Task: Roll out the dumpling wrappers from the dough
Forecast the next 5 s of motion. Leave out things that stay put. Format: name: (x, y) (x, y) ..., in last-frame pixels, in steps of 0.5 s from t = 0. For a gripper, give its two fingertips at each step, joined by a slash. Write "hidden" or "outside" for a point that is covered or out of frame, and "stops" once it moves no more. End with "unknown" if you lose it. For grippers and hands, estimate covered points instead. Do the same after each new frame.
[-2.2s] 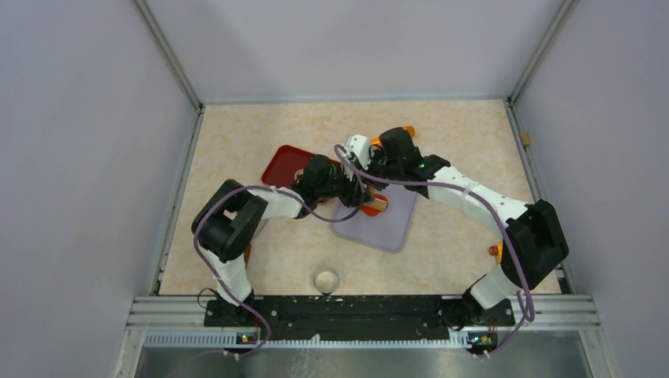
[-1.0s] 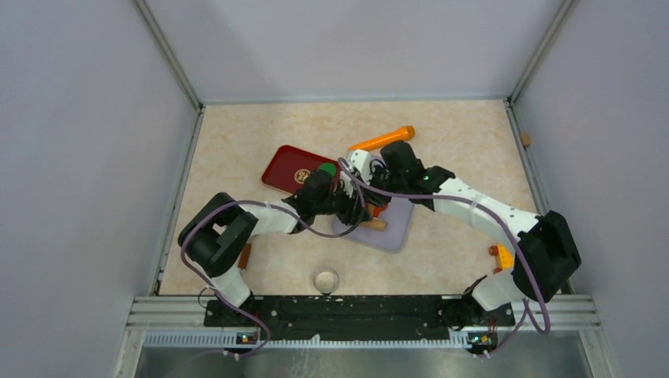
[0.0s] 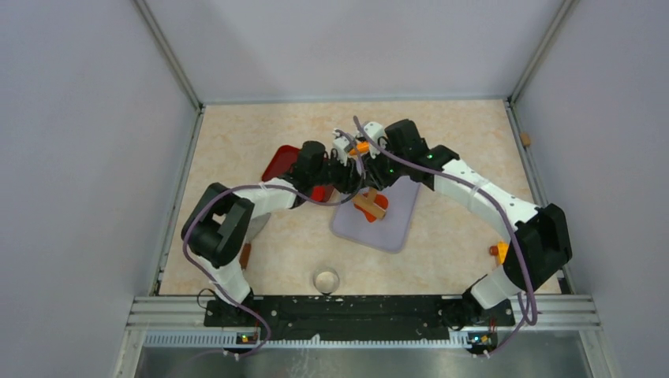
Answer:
wooden double-ended roller: (374, 189) (381, 190) (390, 188) (392, 188) (395, 192) (388, 195) (382, 198) (381, 180) (389, 189) (398, 195) (402, 197)
robot's left gripper: (362, 179)/(367, 183) (366, 182)/(371, 194) (389, 180)/(392, 190) (394, 183)/(396, 189) (394, 189)/(396, 194) (390, 191)/(392, 196) (381, 195)/(383, 199) (383, 176)/(386, 181) (392, 186)/(395, 190) (404, 192)/(407, 196) (407, 195)/(409, 199)
robot's right gripper: (368, 181)/(374, 175) (379, 175)/(387, 173) (387, 172)/(395, 172) (390, 173)/(397, 173) (393, 181)/(401, 181) (392, 181)/(399, 181) (384, 184)/(391, 185) (385, 164)/(392, 164) (395, 172)/(402, 171) (416, 178)/(424, 177) (417, 180)/(426, 180)

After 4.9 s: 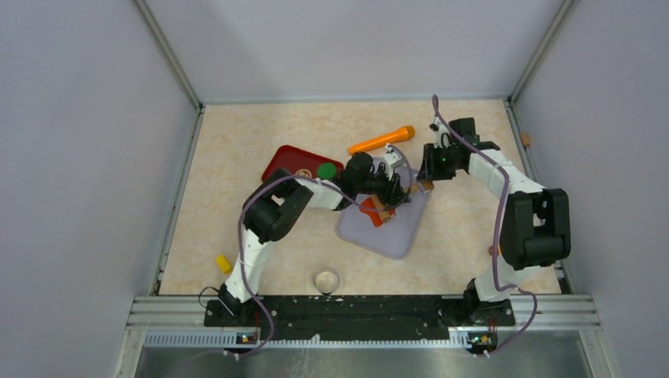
wooden double-ended roller: (402, 197) (400, 191) (400, 192) (400, 198) (400, 201) (405, 203) (415, 193) (418, 187) (397, 188) (398, 188) (411, 182)
lavender mat: (383, 208) (384, 211) (384, 211) (384, 211) (384, 211) (384, 211) (384, 211) (384, 211) (384, 211) (385, 210) (398, 203)
orange-red dough: (376, 212) (377, 215) (377, 215) (377, 215) (377, 215) (377, 214) (377, 214) (377, 214) (378, 214) (378, 213) (391, 206)
robot's left gripper: (407, 194)/(410, 198) (403, 188)/(405, 192) (403, 192)/(406, 196) (404, 197)/(406, 202) (405, 199)/(407, 204) (407, 203)/(409, 208) (420, 194)/(422, 199) (422, 183)/(424, 188) (392, 190)/(395, 195) (401, 188)/(403, 192) (415, 182)/(417, 186)
robot's right gripper: (419, 179)/(426, 179) (404, 190)/(414, 192) (402, 185)/(411, 190) (402, 181)/(410, 187) (406, 188)/(411, 190) (408, 193)/(414, 194) (418, 183)/(425, 183) (415, 170)/(422, 169) (387, 177)/(394, 176) (396, 173)/(403, 172) (410, 166)/(418, 166)

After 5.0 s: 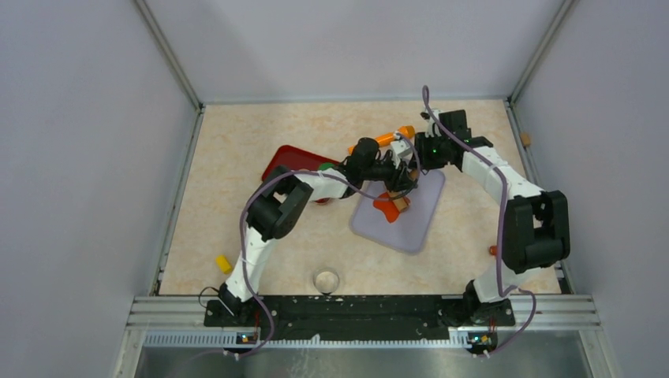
wooden double-ended roller: (411, 182) (427, 182) (435, 182) (442, 182) (434, 185) (400, 193) (369, 196) (386, 190) (403, 186) stops
lavender mat: (398, 203) (414, 205) (420, 203) (426, 201) (423, 202) (404, 207) (387, 211) stops
orange-red dough: (391, 206) (406, 207) (413, 205) (419, 204) (416, 204) (398, 208) (380, 211) stops
robot's left gripper: (415, 182)/(417, 186) (430, 182)/(432, 186) (435, 177)/(437, 182) (440, 188)/(442, 193) (443, 185)/(445, 190) (398, 203)/(400, 208) (368, 199)/(371, 204) (399, 179)/(402, 184) (407, 187)/(410, 192) (418, 183)/(420, 187) (424, 176)/(427, 181)
robot's right gripper: (410, 166)/(418, 165) (424, 166)/(433, 165) (427, 160)/(435, 159) (436, 171)/(444, 170) (441, 169)/(449, 168) (399, 188)/(406, 186) (365, 181)/(371, 178) (396, 162)/(403, 159) (411, 168)/(418, 164) (423, 163)/(431, 159) (428, 156)/(436, 152)

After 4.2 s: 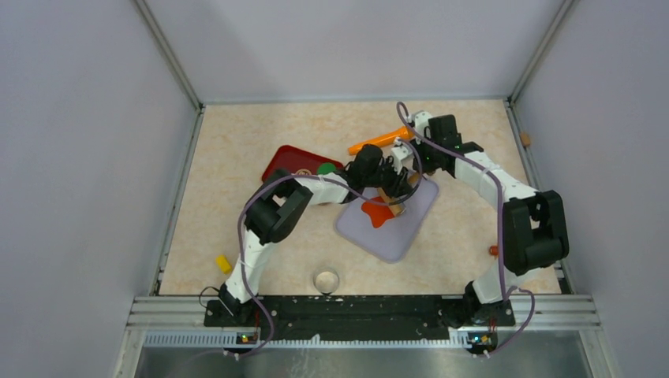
wooden double-ended roller: (409, 185) (405, 189) (402, 192) (398, 196) (411, 196) (420, 194) (414, 193) (404, 193) (394, 198) (387, 197) (392, 193)
robot's left gripper: (411, 187)/(414, 191) (422, 179)/(425, 183) (419, 173)/(421, 178) (398, 198)/(401, 203) (415, 198)/(417, 203) (428, 198)/(430, 203) (413, 196)/(415, 201) (403, 193)/(405, 198) (395, 198)/(398, 202) (385, 204)/(388, 208) (399, 185)/(402, 189)
robot's right gripper: (416, 167)/(424, 163) (427, 159)/(435, 155) (418, 151)/(426, 147) (401, 178)/(408, 175) (421, 178)/(429, 175) (434, 178)/(442, 176) (417, 177)/(424, 174) (408, 175)/(415, 172) (402, 178)/(409, 175) (393, 184)/(400, 181) (404, 164)/(411, 161)

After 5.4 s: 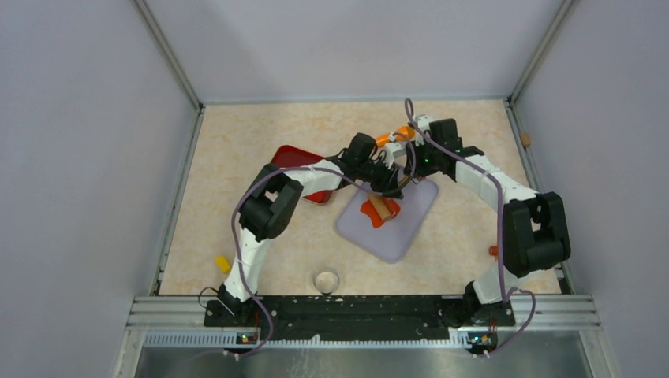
wooden double-ended roller: (399, 190) (389, 195) (391, 187) (405, 189) (401, 197) (398, 198) (400, 197) (401, 196) (400, 199) (393, 202) (389, 199)
robot's left gripper: (399, 192)/(402, 195) (388, 198)/(391, 201) (391, 192)/(394, 195) (410, 192)/(413, 197) (403, 198)/(406, 203) (394, 201)/(396, 205) (384, 201)/(387, 205) (398, 194)/(401, 198) (402, 201)/(404, 205) (395, 204)/(397, 208) (386, 201)/(388, 205)
robot's right gripper: (407, 172)/(414, 169) (396, 178)/(403, 175) (395, 169)/(402, 166) (417, 171)/(424, 168) (412, 178)/(420, 174) (405, 182)/(413, 179) (394, 180)/(401, 176) (406, 174)/(413, 170) (412, 182)/(419, 179) (405, 185)/(413, 181) (394, 180)/(401, 177)

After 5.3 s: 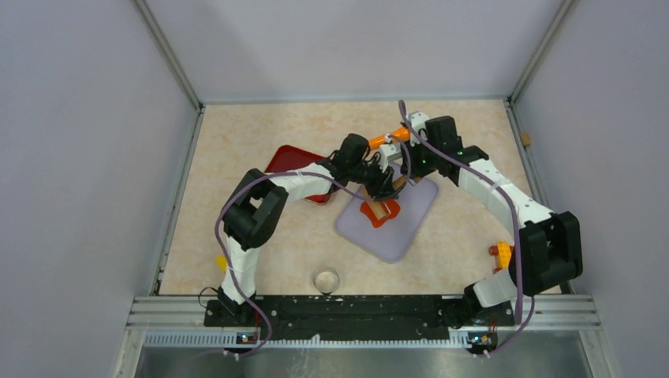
wooden double-ended roller: (395, 188) (405, 195) (422, 190) (435, 189) (425, 192) (387, 186) (317, 207) (299, 236) (304, 235) stops
robot's left gripper: (395, 191)/(397, 195) (407, 199)/(409, 203) (424, 195)/(426, 200) (436, 193)/(438, 197) (425, 196)/(426, 200) (389, 188)/(391, 194) (313, 215)/(313, 221) (294, 233)/(297, 250) (292, 179)/(309, 203) (299, 231)/(317, 246) (312, 243)/(323, 254)
robot's right gripper: (403, 171)/(411, 167) (417, 179)/(424, 176) (433, 175)/(442, 172) (447, 170)/(455, 168) (433, 171)/(441, 168) (417, 172)/(434, 173) (431, 178)/(451, 177) (436, 179)/(458, 178) (438, 183)/(465, 181) (440, 196)/(468, 192) (448, 196)/(476, 190)

